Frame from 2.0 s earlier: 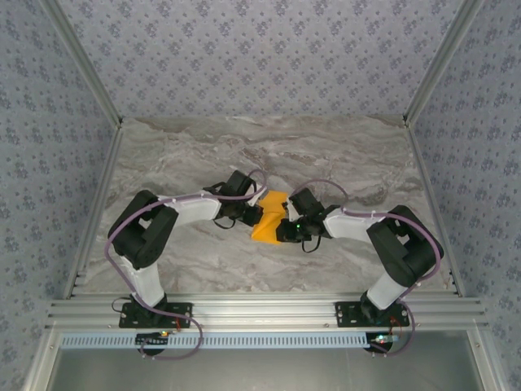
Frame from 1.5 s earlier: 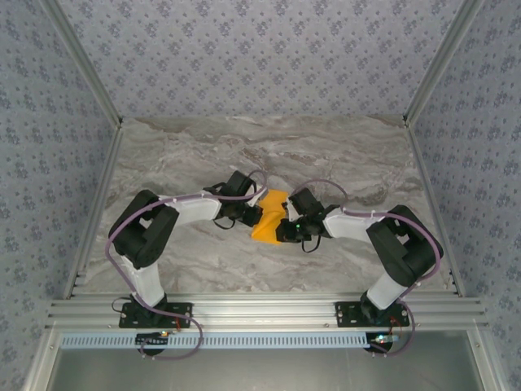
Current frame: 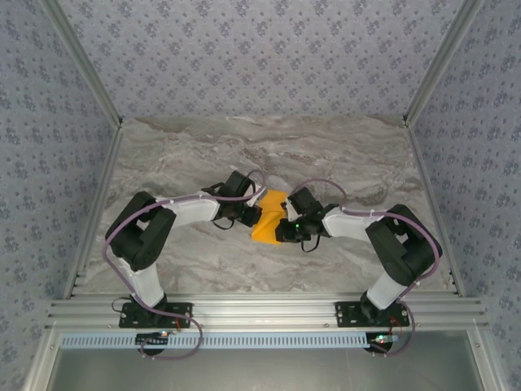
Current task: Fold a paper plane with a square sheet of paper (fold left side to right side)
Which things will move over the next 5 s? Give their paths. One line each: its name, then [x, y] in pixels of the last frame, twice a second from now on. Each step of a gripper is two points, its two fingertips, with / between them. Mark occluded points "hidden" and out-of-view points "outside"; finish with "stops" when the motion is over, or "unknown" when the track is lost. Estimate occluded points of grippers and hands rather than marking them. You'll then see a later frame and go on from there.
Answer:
robot's left gripper: [258, 217]/[258, 217] [258, 218]/[258, 218] [259, 219]/[259, 219] [259, 219]/[259, 219] [259, 219]/[259, 219] [259, 219]/[259, 219] [258, 219]/[259, 219] [252, 216]/[258, 219] [260, 232]/[265, 233] [259, 235]/[263, 236] [257, 236]/[262, 237]
robot's right gripper: [277, 238]/[278, 238] [277, 238]/[278, 238] [277, 231]/[279, 231] [270, 217]/[271, 217] [267, 215]/[267, 215] [270, 220]/[270, 220] stops

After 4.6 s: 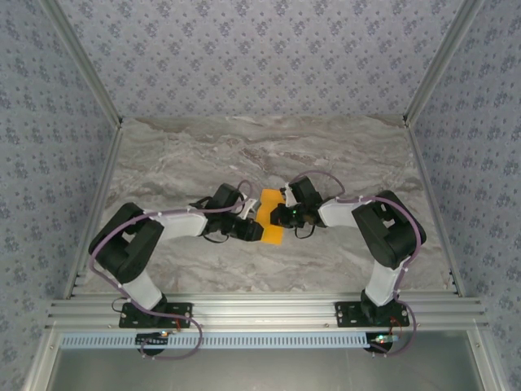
robot's right gripper: [271, 222]/[271, 222] [271, 222]/[271, 222] [271, 222]/[271, 222] [271, 222]/[271, 222] [274, 219]/[274, 219] [265, 224]/[265, 224] [264, 225]/[264, 225] [267, 225]/[268, 225] [279, 221]/[279, 221] [289, 211]/[290, 211] [276, 222]/[276, 222]

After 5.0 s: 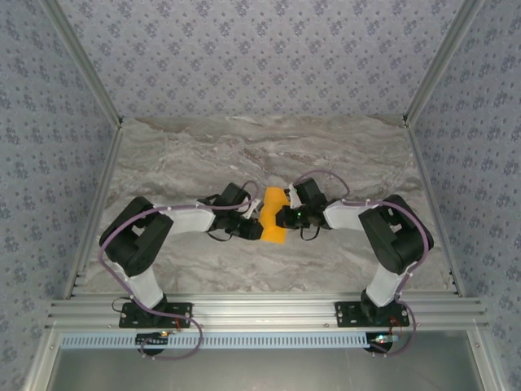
robot's left gripper: [258, 234]/[261, 235] [264, 231]/[266, 232] [271, 228]/[273, 229] [269, 230]/[270, 231] [265, 232]/[267, 232] [260, 236]/[261, 237] [252, 239]/[253, 239] [255, 235]/[256, 235] [261, 236]/[262, 237] stops
robot's right gripper: [276, 222]/[276, 222] [276, 222]/[277, 222] [277, 222]/[277, 222] [277, 222]/[277, 222] [277, 223]/[278, 223] [277, 223]/[278, 223] [278, 223]/[278, 223] [278, 223]/[278, 223] [277, 223]/[277, 223] [269, 227]/[270, 227] [267, 231]/[267, 231]

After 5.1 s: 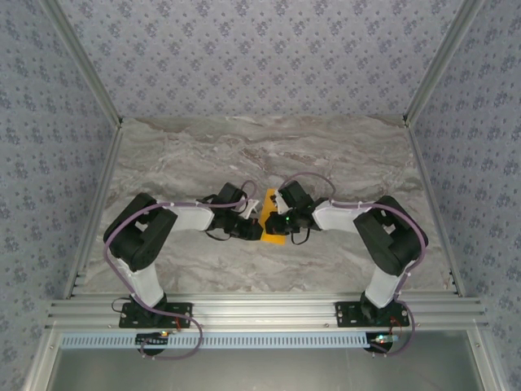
orange folded paper: [275, 216] [275, 216] [275, 216] [275, 216] [275, 216] [275, 216] [275, 216] [275, 216] [275, 209] [276, 193] [276, 178]
robot's left gripper: [261, 237]/[262, 237] [261, 237]/[262, 237] [261, 237]/[262, 237] [259, 233]/[264, 233] [253, 218]/[261, 219] [263, 216]/[270, 217] [262, 217]/[269, 217] [266, 219]/[269, 219] [264, 217]/[265, 217] [254, 214]/[260, 215] [221, 190]/[234, 192]
robot's right gripper: [266, 231]/[266, 231] [268, 230]/[268, 230] [281, 223]/[281, 223] [303, 215]/[304, 216] [291, 220]/[301, 222] [287, 223]/[297, 225] [287, 223]/[297, 225] [286, 225]/[296, 227] [279, 218]/[289, 221] [275, 216]/[275, 216] [282, 186]/[282, 186]

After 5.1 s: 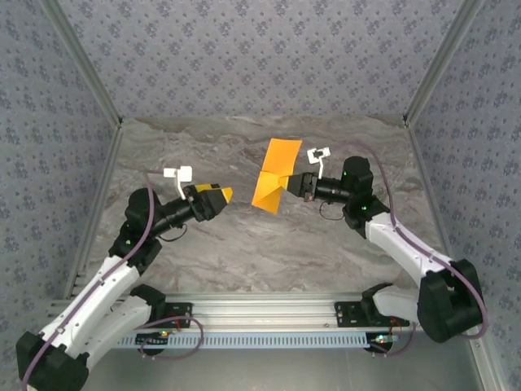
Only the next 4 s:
orange folded paper: [276, 174] [249, 173] [249, 176] [255, 187] [249, 204] [244, 221] [258, 217] stops
robot's left gripper: [220, 187]/[231, 190] [240, 189]/[244, 194] [245, 190]/[245, 191] [249, 204]/[249, 204] [227, 219]/[227, 219] [247, 227]/[247, 227] [263, 221]/[277, 226] [251, 204]/[269, 204] [242, 215]/[255, 210]
robot's right gripper: [279, 181]/[279, 181] [256, 187]/[256, 186] [258, 188]/[258, 187] [302, 190]/[324, 188] [347, 208]/[381, 210] [347, 211]/[381, 214] [342, 213]/[376, 216] [314, 217]/[342, 216] [285, 219]/[308, 217]

